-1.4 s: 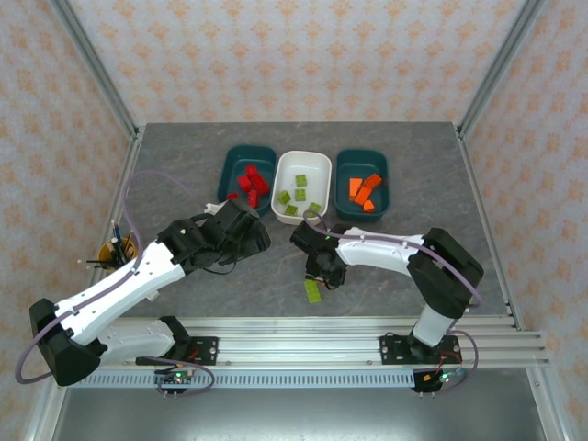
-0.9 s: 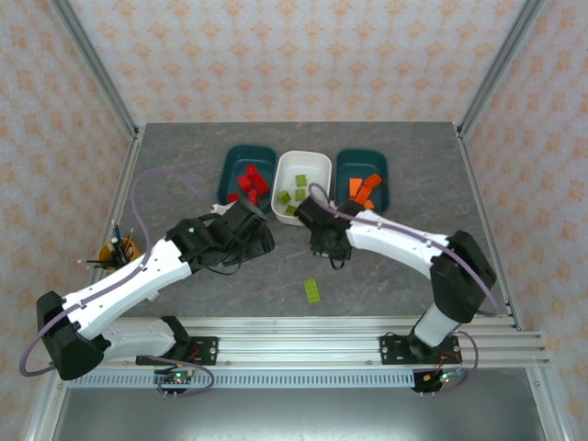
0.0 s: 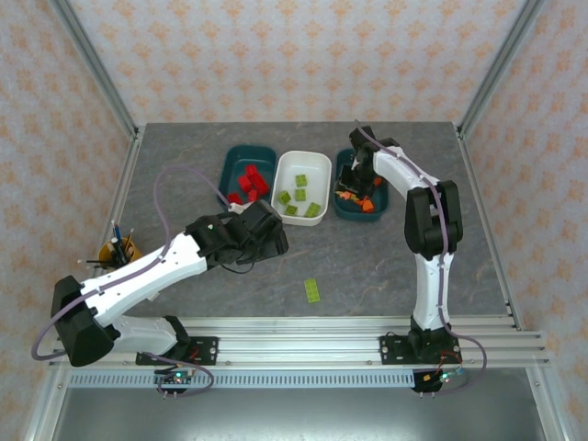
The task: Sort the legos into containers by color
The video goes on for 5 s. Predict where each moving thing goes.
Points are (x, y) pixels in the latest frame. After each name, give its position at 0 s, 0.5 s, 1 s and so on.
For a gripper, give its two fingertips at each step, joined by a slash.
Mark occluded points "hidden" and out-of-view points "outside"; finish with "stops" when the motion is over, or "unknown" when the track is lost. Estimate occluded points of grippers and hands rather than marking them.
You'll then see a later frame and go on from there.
long green lego brick: (312, 290) (312, 290) (312, 290) (312, 290) (311, 290) (311, 264) (305, 203) (314, 187) (318, 185) stops
robot's left gripper: (255, 250)/(280, 243) (271, 265)/(297, 260) (295, 293)/(318, 291) (302, 296)/(319, 295) (305, 294)/(316, 294) (308, 269)/(318, 269) (305, 187)/(315, 185) (311, 184)/(320, 182) (301, 184)/(324, 178) (219, 181)/(256, 173) (167, 217)/(202, 213)
robot's right gripper: (339, 193)/(349, 197) (346, 185)/(362, 190) (360, 250)/(377, 254) (372, 264)/(389, 270) (372, 264)/(388, 271) (366, 260)/(382, 267) (344, 211)/(360, 220) (341, 185)/(355, 197) (345, 186)/(364, 198) (396, 181)/(432, 197) (409, 207)/(441, 222)

